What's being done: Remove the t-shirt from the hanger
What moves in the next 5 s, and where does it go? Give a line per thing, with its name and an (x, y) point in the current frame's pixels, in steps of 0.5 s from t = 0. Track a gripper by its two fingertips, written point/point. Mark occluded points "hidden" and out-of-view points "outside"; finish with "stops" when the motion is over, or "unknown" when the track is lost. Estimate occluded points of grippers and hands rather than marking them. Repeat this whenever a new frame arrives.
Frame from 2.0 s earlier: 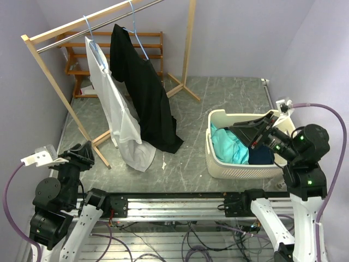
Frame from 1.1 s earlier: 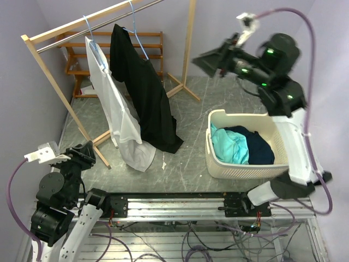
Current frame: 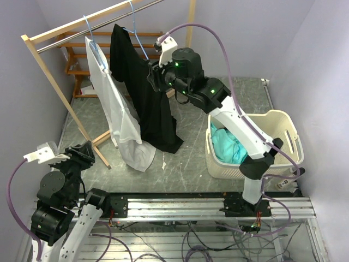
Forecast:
black t-shirt: (147, 94) (148, 92) (151, 81) (160, 99) (168, 131) (175, 152) (169, 151) (168, 150) (166, 152) stops
white t-shirt: (121, 114) (121, 114) (121, 114) (121, 114) (120, 114) (115, 115) (113, 115) stops
blue wire hanger: (137, 46) (141, 44) (147, 36) (164, 66) (168, 108) (166, 124) (157, 124) (156, 123) (155, 122) stops
robot's left gripper: (78, 145)/(88, 141) (77, 146)/(88, 141) (77, 146)/(88, 141) (84, 139)/(98, 137) (117, 97)/(131, 109) (143, 96)/(149, 111) (154, 108)/(156, 119) (159, 117)/(159, 122) (158, 123)/(158, 123) (155, 124)/(155, 124) (153, 121)/(153, 121)
robot's right gripper: (148, 78)/(155, 74) (156, 73)/(157, 73) (158, 65)/(159, 65) (194, 92)/(195, 91) (201, 136)/(201, 135) (203, 152)/(203, 151) (195, 151)/(195, 151) (194, 150)/(194, 149) (198, 153)/(200, 145) (214, 158)/(217, 149) (219, 154)/(220, 153)

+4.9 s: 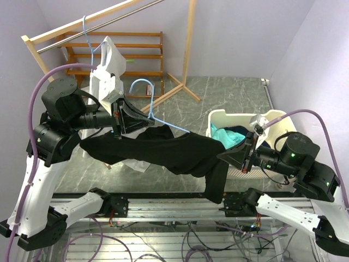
black t-shirt: (164, 153) (171, 152) (168, 153) (146, 165) (142, 168) (143, 168) stops
white t-shirt: (111, 114) (112, 114) (112, 113) (113, 106) (114, 103) (115, 103) (116, 103) stops
blue wire hanger: (152, 123) (153, 118) (155, 113) (160, 129) (160, 136) (162, 138) (182, 134) (184, 107) (181, 72) (175, 32) (169, 32)
robot's left gripper: (153, 122)/(153, 122) (151, 115)/(151, 115) (150, 110)/(150, 110) (158, 124)/(158, 124) (158, 131)/(158, 131) (160, 131)/(160, 131) (152, 116)/(155, 125) (101, 131)/(107, 134) (78, 146)/(84, 145) (77, 148)/(82, 146) (76, 149)/(81, 147)
robot's right gripper: (217, 154)/(218, 154) (242, 150)/(242, 150) (237, 159)/(240, 156) (233, 157)/(235, 149) (198, 141)/(201, 134) (195, 146)/(196, 145) (219, 150)/(219, 149) (218, 127)/(219, 126) (186, 76)/(186, 76) (183, 52)/(184, 52) (178, 54)/(178, 54)

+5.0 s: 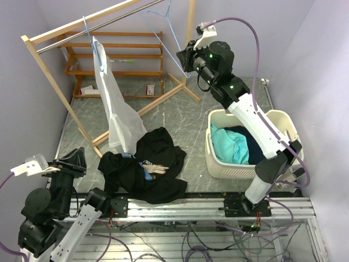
black t-shirt: (145, 169) (145, 169) (145, 169) (145, 169) (145, 169) (146, 167) (162, 143) (209, 87) (230, 122) (238, 138) (238, 140)
blue wire hanger: (169, 32) (162, 33) stops
robot's right gripper: (178, 53)/(178, 53) (170, 49)/(173, 48) (173, 106)/(183, 99) (158, 177)/(169, 164) (140, 184)/(150, 170) (138, 176)/(139, 176) (165, 119)/(166, 119) (230, 50)/(230, 50) (265, 73)/(266, 73) (208, 113)/(219, 110) (160, 93)/(163, 88)

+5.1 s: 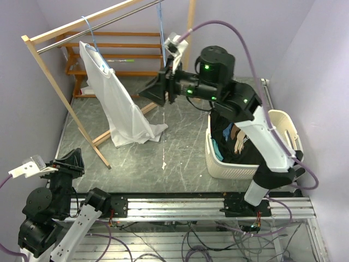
white t-shirt: (118, 102) (118, 102) (118, 102) (118, 102) (118, 102) (118, 102) (118, 102) (119, 102) (120, 100) (122, 95) (128, 94)
blue wire hanger: (101, 62) (101, 62) (101, 62) (101, 62) (101, 62) (101, 62) (101, 62) (101, 62) (103, 62) (108, 56) (117, 56)
robot's right gripper: (141, 92)/(146, 85) (190, 104)/(207, 100) (221, 120)/(236, 121) (247, 125)/(247, 126) (226, 127)/(241, 128) (160, 86)/(163, 84) (126, 85)/(136, 76) (117, 92)/(127, 83) (125, 87)/(130, 83) (132, 81)/(133, 81) (133, 70)/(133, 70)

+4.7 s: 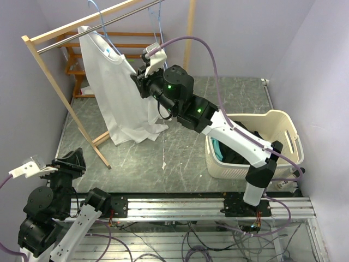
white t-shirt: (122, 93) (132, 96) (152, 131) (164, 156) (164, 162) (161, 166) (158, 168) (151, 170) (148, 171) (148, 169) (147, 171)
blue wire hanger: (109, 52) (124, 59) (138, 106) (151, 138) (156, 142) (152, 146) (150, 146) (147, 149) (142, 151) (137, 150) (137, 148)
robot's left gripper: (72, 151)/(79, 148) (72, 152)/(81, 147) (92, 130)/(107, 134) (141, 116)/(148, 132) (144, 128)/(148, 146) (150, 131)/(152, 147) (155, 142)/(155, 142) (152, 146)/(152, 146) (145, 149)/(145, 149) (139, 148)/(139, 148) (129, 146)/(129, 146)
robot's right gripper: (132, 75)/(133, 74) (145, 81)/(145, 81) (175, 121)/(175, 121) (190, 154)/(191, 153) (195, 158)/(195, 157) (193, 161)/(193, 160) (192, 161)/(192, 160) (198, 166)/(200, 156) (208, 172)/(211, 159) (217, 163)/(217, 163) (255, 148)/(255, 148)

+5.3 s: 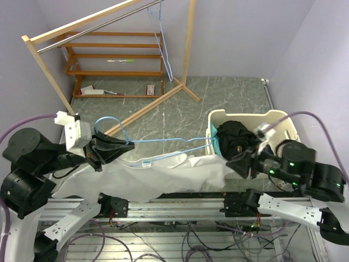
white t-shirt: (143, 177) (139, 187) (142, 186) (143, 182) (147, 180) stops
blue wire hanger: (140, 149) (154, 151) (157, 153) (169, 148) (175, 127) (160, 85) (152, 43) (135, 48) (133, 50) (129, 51) (129, 51)
robot's left gripper: (134, 145)/(134, 145) (150, 145)/(150, 145) (155, 147)/(155, 147) (150, 135)/(153, 144) (122, 138)/(129, 142) (108, 140)/(115, 142) stops
robot's right gripper: (227, 162)/(232, 158) (217, 161)/(219, 153) (190, 155)/(193, 146) (201, 153)/(201, 153) (210, 152)/(210, 152) (166, 93)/(167, 93) (164, 56)/(164, 56) (146, 70)/(152, 67) (156, 140)/(166, 127) (150, 195)/(161, 180) (132, 188)/(146, 175)

